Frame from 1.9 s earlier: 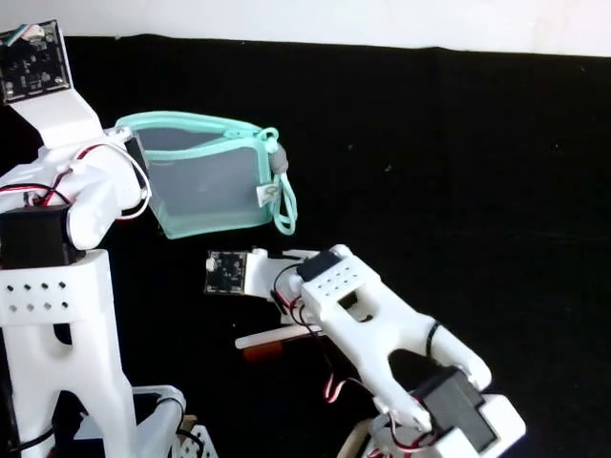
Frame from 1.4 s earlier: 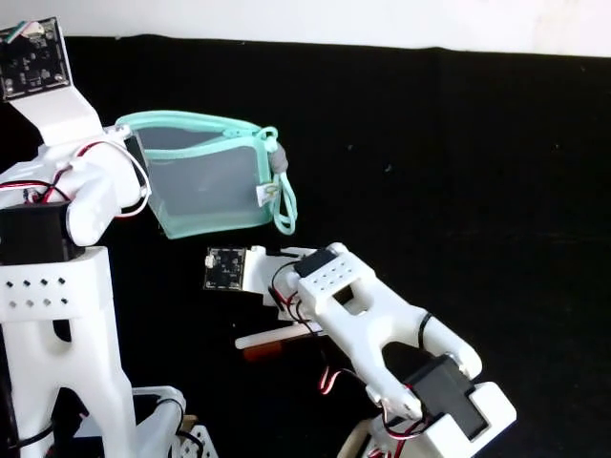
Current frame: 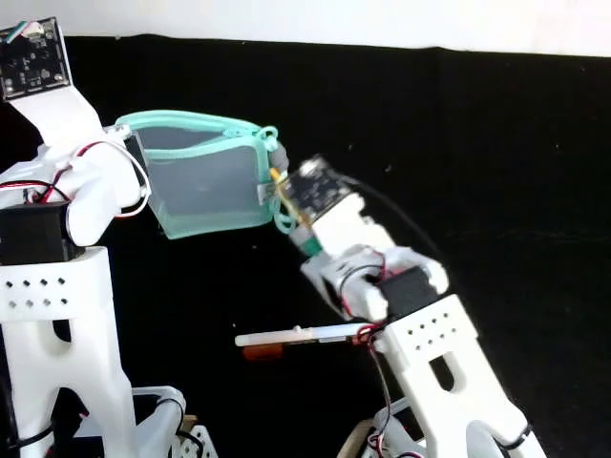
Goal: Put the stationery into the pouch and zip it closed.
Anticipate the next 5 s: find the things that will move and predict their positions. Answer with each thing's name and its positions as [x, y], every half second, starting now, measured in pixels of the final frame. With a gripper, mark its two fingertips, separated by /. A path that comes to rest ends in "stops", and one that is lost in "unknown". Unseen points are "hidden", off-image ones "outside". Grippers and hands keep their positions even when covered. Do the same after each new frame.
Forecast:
yellow pen: [305, 223] [312, 143] [283, 87] [225, 52] [179, 45] [159, 53] [138, 61] [147, 61] hidden [162, 72] [162, 73]
green and white glue stick: [316, 252] [311, 177] [276, 122] [216, 81] [170, 70] [149, 76] [129, 82] [139, 84] [151, 87] [151, 92] [148, 96]
left gripper: [131, 144]/[136, 149] [131, 144]/[136, 149] [131, 144]/[136, 149] [131, 144]/[136, 149] [131, 143]/[136, 148] [128, 141]/[134, 146] [121, 140]/[127, 144] [127, 139]/[133, 143] [128, 138]/[134, 143] [122, 137]/[128, 142] [119, 139]/[125, 144]
right gripper: [312, 267]/[329, 247] [304, 192]/[331, 174] [260, 130]/[298, 113] [198, 89]/[241, 73] [152, 77]/[193, 62] [133, 85]/[173, 69] [114, 92]/[152, 76] [124, 94]/[163, 77] [135, 97]/[174, 80] [139, 107]/[179, 87] [154, 109]/[190, 93]

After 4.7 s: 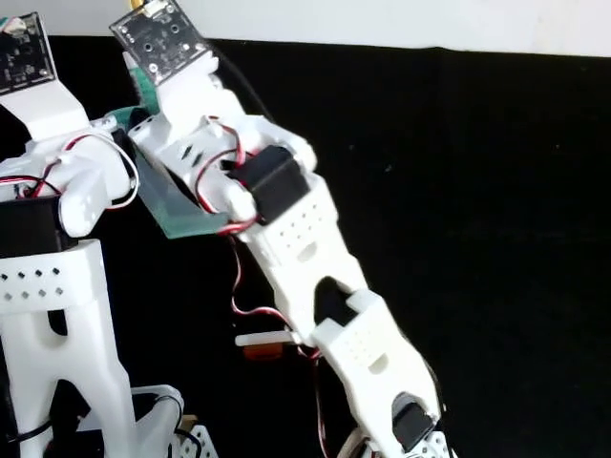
mint-trimmed mesh pouch: [199, 172] [199, 174] [205, 186] [205, 190] [205, 185] stops
yellow pen: [162, 72] [162, 74] [176, 85] [177, 92] [180, 84] hidden [189, 202] stops
green and white glue stick: [148, 94] [148, 98] [165, 122] [166, 130] [165, 118] hidden [166, 202] stops
left gripper: [119, 136]/[125, 141] [119, 140]/[125, 145] [130, 162]/[136, 167] [130, 171]/[136, 176] [132, 164]/[138, 169] stops
right gripper: [138, 112]/[180, 90] [165, 108]/[196, 95] [264, 56]/[296, 63] [243, 71]/[275, 74] [166, 132]/[194, 119] [180, 150]/[200, 139] [182, 106]/[205, 110] [204, 115]/[225, 122] [245, 187]/[264, 186] [260, 247]/[271, 231] [274, 306]/[279, 275]

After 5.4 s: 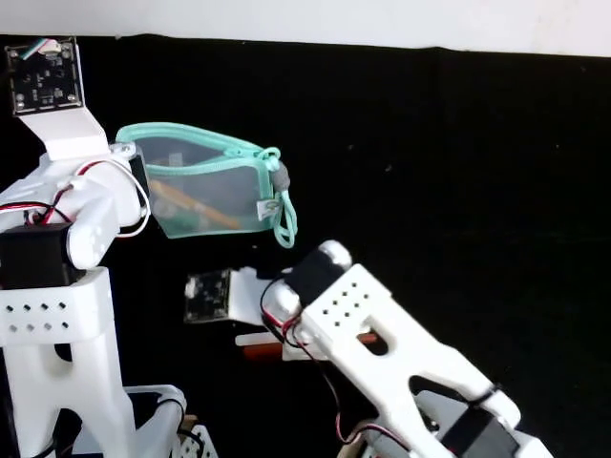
red-capped marker: [309, 345] hidden hidden hidden [307, 332] hidden [293, 240] [234, 177] [187, 131] [162, 103] [152, 88]
white pen: [303, 335] hidden hidden hidden hidden hidden hidden hidden [184, 103] [177, 94] [166, 79]
right gripper: [285, 354]/[284, 310] [280, 353]/[279, 318] [274, 351]/[273, 326] [269, 348]/[268, 330] [274, 327]/[277, 311] [278, 285]/[287, 270] [257, 224]/[272, 207] [197, 159]/[218, 140] [153, 122]/[179, 100] [129, 99]/[158, 75] [117, 84]/[147, 60]

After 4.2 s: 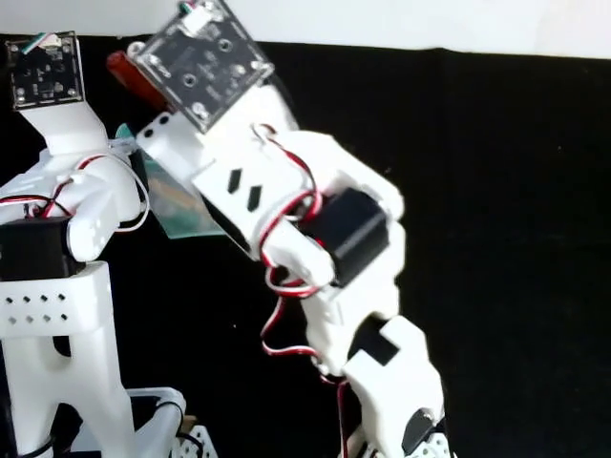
mint-trimmed mesh pouch: [204, 180] [204, 180] [204, 180] [203, 180] [201, 180] [199, 180] [193, 182] [188, 184] [168, 190] [93, 208] [47, 221]
yellow pen: [189, 202] [189, 202] [189, 202] hidden hidden hidden hidden hidden [143, 217] [85, 244] [49, 260]
green and white glue stick: [166, 202] [166, 202] [166, 202] hidden hidden hidden hidden hidden [132, 220] [74, 241] [37, 255]
red-capped marker: [168, 113] [158, 97] [148, 82] hidden hidden hidden hidden hidden hidden hidden [84, 239]
white pen: [184, 103] [173, 88] [162, 74] [196, 92] [242, 119] [288, 146] hidden hidden hidden hidden hidden
left gripper: [132, 156]/[137, 160] [132, 154]/[138, 159] [133, 153]/[138, 158] [130, 153]/[136, 158] [127, 153]/[132, 158] [123, 154]/[129, 158] [125, 149]/[131, 153] [127, 143]/[133, 148] [115, 144]/[120, 149] [43, 167]/[45, 171] outside
right gripper: [136, 108]/[164, 84] [124, 93]/[153, 69] [113, 77]/[143, 54] [108, 87]/[145, 57] [105, 102]/[150, 65] [101, 117]/[156, 73] [169, 98]/[214, 66] [238, 79]/[273, 60] [292, 68]/[320, 58] [292, 92]/[322, 78] [295, 121]/[329, 102]

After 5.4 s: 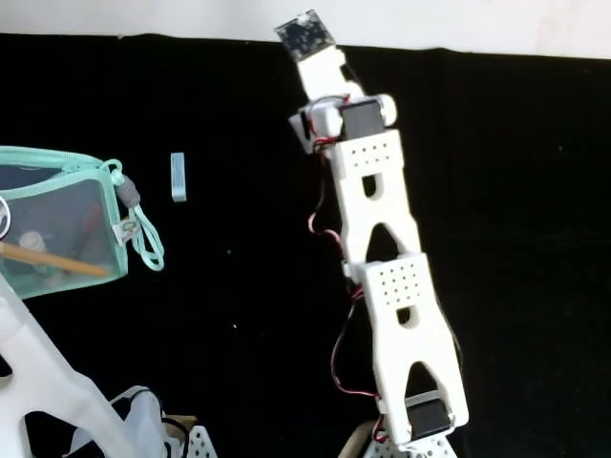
mint-trimmed mesh pouch: [46, 219] [44, 220] [44, 220] [44, 220] [44, 220] [46, 218] [49, 216] [52, 214] [69, 206] stops
yellow pen: [49, 260] [48, 261] [48, 261] [48, 261] [48, 261] [49, 260] [51, 258] [52, 257] [61, 250] stops
green and white glue stick: [36, 254] [35, 255] [35, 255] [35, 255] [35, 255] [37, 253] [39, 252] [41, 250] [49, 243] stops
red-capped marker: [82, 238] [80, 239] [80, 239] [80, 239] [80, 239] [82, 237] [85, 236] [87, 235] [99, 233] stops
white pen: hidden hidden hidden hidden [351, 142] [355, 129] [358, 116] [362, 103] [320, 78] [273, 55] [191, 42]
left gripper: outside outside outside outside outside outside outside [1, 176]/[7, 180] [22, 161]/[27, 166] stops
right gripper: [312, 137]/[348, 113] [323, 143]/[359, 114] [330, 144]/[358, 121] [337, 146]/[357, 128] [344, 147]/[356, 135] [350, 137]/[362, 127] [356, 127]/[368, 118] [362, 117]/[373, 109] [315, 88]/[328, 79] [268, 69]/[284, 60] [189, 61]/[209, 52]

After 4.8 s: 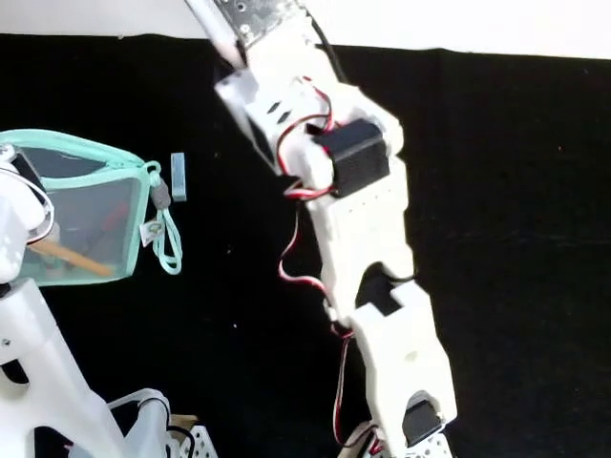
mint-trimmed mesh pouch: [70, 208] [77, 206] [100, 200] [144, 196] [195, 217] [216, 228] [216, 228] [216, 228] [216, 228] [211, 231] [198, 236]
yellow pen: [60, 252] [61, 251] [71, 241] hidden [203, 214] [203, 226] [203, 235] [203, 235] [203, 235] [199, 237] [187, 241]
green and white glue stick: [50, 245] [53, 246] hidden hidden [182, 199] [181, 215] [180, 225] [180, 225] [180, 225] [173, 228] [158, 233]
red-capped marker: [98, 235] [98, 235] [107, 231] [144, 234] [192, 235] [211, 242] [211, 246] [211, 246] [211, 246] [205, 248] [189, 252]
white pen: [223, 39] [143, 46] [118, 35] [185, 8] [267, 3] [345, 4] [419, 8] [450, 24] [449, 40] [448, 42] [459, 42]
left gripper: [22, 165]/[28, 170] [30, 157]/[36, 162] [60, 139]/[66, 144] [128, 125]/[135, 130] [136, 133]/[164, 134] [143, 143]/[180, 140] [207, 163]/[241, 165] [266, 178]/[297, 187] [292, 187]/[318, 198] [293, 192]/[310, 201] [279, 185]/[288, 191]
right gripper: [221, 57]/[240, 49] [142, 67]/[163, 57] [116, 59]/[138, 50] [177, 18]/[202, 9] [252, 3]/[279, 0] [330, 11]/[355, 11] [406, 20]/[429, 22] [437, 38]/[460, 40] [438, 56]/[460, 56] [437, 57]/[458, 57] [448, 57]/[469, 57]

